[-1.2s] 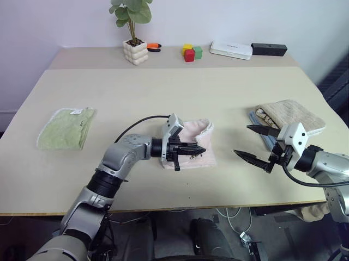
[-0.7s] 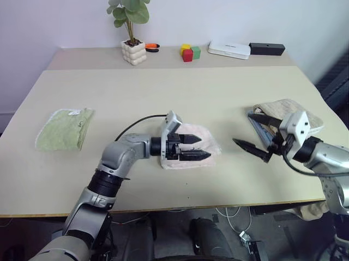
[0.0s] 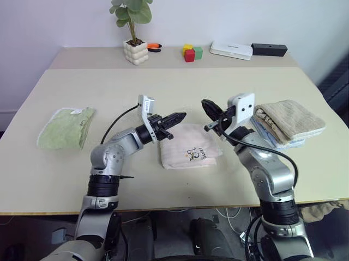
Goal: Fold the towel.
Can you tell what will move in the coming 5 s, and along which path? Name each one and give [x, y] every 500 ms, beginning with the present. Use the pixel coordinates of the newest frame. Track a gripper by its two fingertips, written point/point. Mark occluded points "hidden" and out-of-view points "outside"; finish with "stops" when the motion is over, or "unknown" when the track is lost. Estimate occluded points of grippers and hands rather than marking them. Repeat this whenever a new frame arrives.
left gripper: [186, 114]/[185, 115] [185, 129]/[184, 130] [181, 133]/[180, 134] [173, 130]/[172, 131] [161, 122]/[160, 124] [148, 135]/[145, 139] [155, 139]/[151, 152] [163, 140]/[158, 154] [166, 141]/[162, 154] [171, 140]/[166, 153] [177, 139]/[171, 152]
right gripper: [202, 101]/[204, 99] [197, 130]/[200, 129] [200, 135]/[203, 133] [204, 129]/[213, 126] [206, 119]/[225, 113] [195, 117]/[215, 105] [190, 122]/[209, 110] [195, 124]/[215, 111] [208, 124]/[229, 111] [211, 130]/[231, 116] [209, 139]/[224, 121]

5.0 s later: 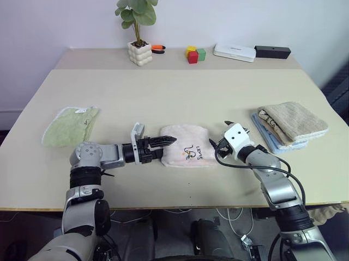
pink towel: [188, 146] [189, 146] [182, 137] [160, 108] [123, 80] [84, 81] [64, 92] [60, 109] [62, 117] [61, 118] [62, 123]
left gripper: [177, 139]/[171, 152] [177, 145]/[175, 148] [172, 136]/[170, 138] [154, 105]/[152, 109] [119, 77]/[118, 81] [79, 77]/[79, 81] [58, 91]/[59, 96] [54, 112]/[55, 116] [59, 120]/[59, 126] [54, 115]/[56, 128] [58, 134]/[65, 145]
right gripper: [209, 139]/[224, 121] [207, 139]/[223, 121] [221, 114]/[243, 104] [203, 119]/[222, 106] [192, 127]/[208, 111] [192, 134]/[203, 115] [191, 136]/[201, 116] [190, 138]/[200, 118] stops

